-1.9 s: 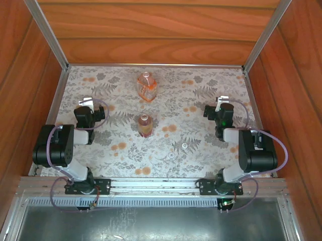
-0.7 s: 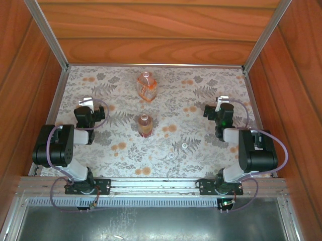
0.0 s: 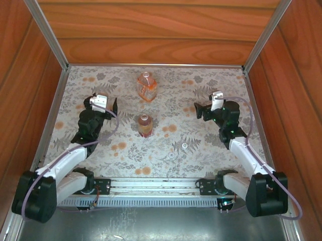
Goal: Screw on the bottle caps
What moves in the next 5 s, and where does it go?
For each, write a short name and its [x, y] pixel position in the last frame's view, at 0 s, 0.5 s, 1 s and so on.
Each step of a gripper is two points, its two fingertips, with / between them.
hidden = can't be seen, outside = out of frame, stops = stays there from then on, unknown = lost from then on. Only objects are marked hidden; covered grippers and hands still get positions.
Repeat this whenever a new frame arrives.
small amber bottle with red label: [145, 126] [145, 126] [145, 126] [145, 126] [145, 125] [150, 123] [156, 120] stops
robot's left gripper: [96, 94]/[116, 99] [123, 100]/[140, 112] [140, 115]/[153, 129] [140, 116]/[153, 129] [142, 118]/[152, 128] [148, 118]/[155, 127] [157, 113]/[161, 123] [158, 114]/[161, 125] stops
robot's right gripper: [195, 104]/[211, 99] [178, 111]/[191, 102] [175, 112]/[188, 103] [175, 112]/[188, 103] [175, 112]/[188, 103] [175, 114]/[189, 105] [178, 121]/[193, 115] [174, 133]/[189, 125] [168, 153]/[178, 145] [167, 154]/[175, 149] [168, 156]/[174, 152]

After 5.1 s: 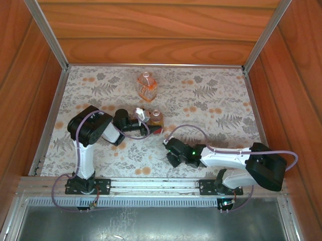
robot's right gripper: [168, 156]/[173, 152] [169, 155]/[173, 152] [167, 144]/[171, 141] [165, 130]/[171, 127] [160, 115]/[165, 112] [154, 112]/[159, 108] [153, 112]/[158, 108] [153, 112]/[158, 108] [153, 113]/[158, 109] [151, 114]/[160, 107] [156, 107]/[163, 103]

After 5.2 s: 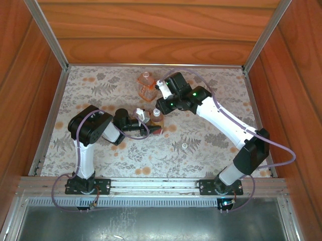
small amber bottle with red label: [156, 123] [156, 123] [156, 123] [156, 123] [156, 123] [156, 123] [156, 123] [156, 124] [158, 131] [159, 134] [159, 135]
white bottle cap: [156, 112] [156, 112] [156, 112] [156, 112] [156, 112] [156, 113] [156, 113] [156, 113] [160, 122] [162, 126] [163, 130]
robot's left gripper: [159, 118]/[161, 127] [159, 118]/[161, 127] [159, 118]/[161, 127] [159, 118]/[161, 127] [159, 118]/[161, 127] [159, 118]/[160, 127] [159, 118]/[160, 127] [158, 119]/[160, 128] [161, 127]/[162, 137] [162, 130]/[162, 140] [162, 132]/[162, 142]
robot's right gripper: [156, 107]/[162, 104] [157, 108]/[161, 106] [157, 109]/[161, 107] [156, 111]/[160, 108] [157, 112]/[162, 109] [157, 111]/[163, 107] [158, 111]/[162, 108] [157, 111]/[167, 103] [167, 133]/[170, 115] [165, 134]/[164, 122] [164, 132]/[162, 121]

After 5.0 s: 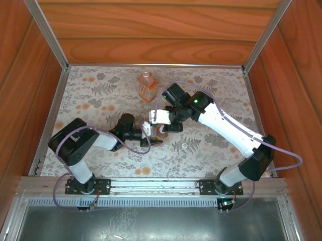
robot's right gripper: [164, 132]/[162, 121] [165, 133]/[164, 125] [164, 133]/[163, 126] [164, 132]/[163, 126] [164, 132]/[164, 126] [164, 132]/[164, 126] [163, 131]/[164, 125] [162, 128]/[165, 123] [160, 125]/[165, 122] [161, 122]/[166, 121] [158, 124]/[169, 119]

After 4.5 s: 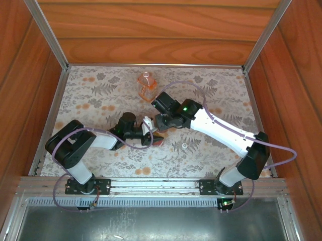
robot's right gripper: [161, 122]/[166, 121] [158, 124]/[169, 119] [165, 127]/[174, 116] [167, 132]/[167, 121] [164, 130]/[163, 120] [164, 130]/[163, 123] [164, 129]/[163, 124] [163, 129]/[163, 124] [161, 127]/[164, 123] [160, 126]/[165, 124] [160, 125]/[165, 123]

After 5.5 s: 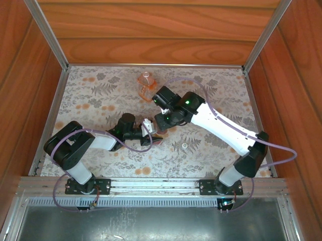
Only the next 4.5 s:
robot's right gripper: [159, 125]/[170, 121] [166, 135]/[171, 120] [165, 129]/[164, 118] [163, 130]/[162, 122] [163, 129]/[162, 124] [163, 129]/[162, 124] [162, 129]/[162, 124] [161, 128]/[162, 123] [161, 128]/[163, 123] [159, 126]/[163, 124]

